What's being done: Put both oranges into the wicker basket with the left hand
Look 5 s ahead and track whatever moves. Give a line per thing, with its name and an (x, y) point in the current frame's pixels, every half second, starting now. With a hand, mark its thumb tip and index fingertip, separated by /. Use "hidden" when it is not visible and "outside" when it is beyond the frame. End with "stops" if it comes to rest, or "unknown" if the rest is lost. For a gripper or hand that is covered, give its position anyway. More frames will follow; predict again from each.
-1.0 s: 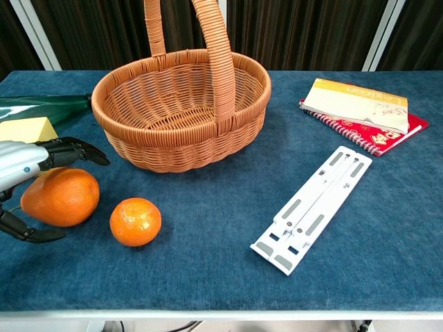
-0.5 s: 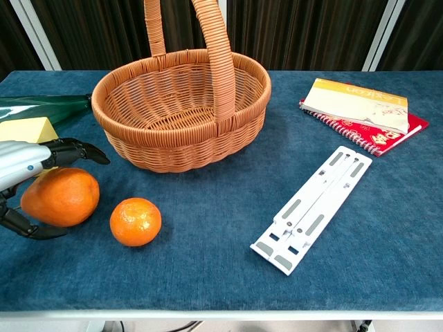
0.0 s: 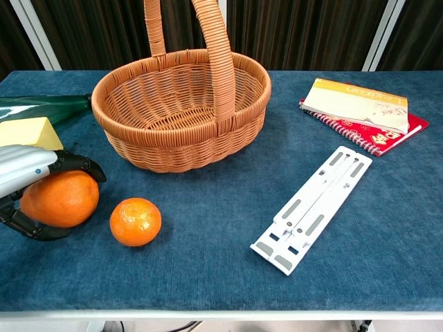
large orange: (60, 198) (44, 191) (17, 75) (129, 59) (174, 77) (193, 94) (191, 100) stops
left robot hand: (69, 233)/(105, 181) (60, 217)/(84, 174) (36, 104)/(57, 57) (147, 82)/(165, 41) (191, 95)/(202, 65) (202, 101)/(215, 50) (186, 97)/(204, 59) (70, 104)/(87, 62) (39, 206)/(67, 161) (94, 241)/(137, 174) (129, 252)/(167, 195)

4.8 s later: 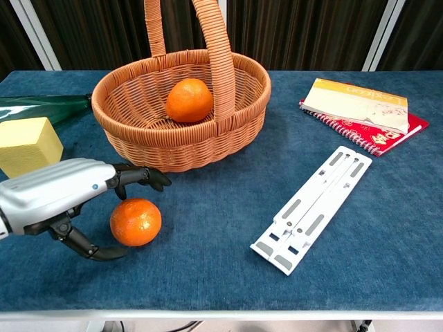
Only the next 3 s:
small orange: (136, 221) (135, 223) (109, 186) (70, 68) (139, 86) (151, 115) (140, 130)
left robot hand: (126, 252)/(170, 184) (134, 252)/(162, 212) (113, 214)/(136, 170) (82, 91)/(96, 54) (148, 103)/(158, 74) (176, 109)/(190, 60) (97, 120)/(120, 44)

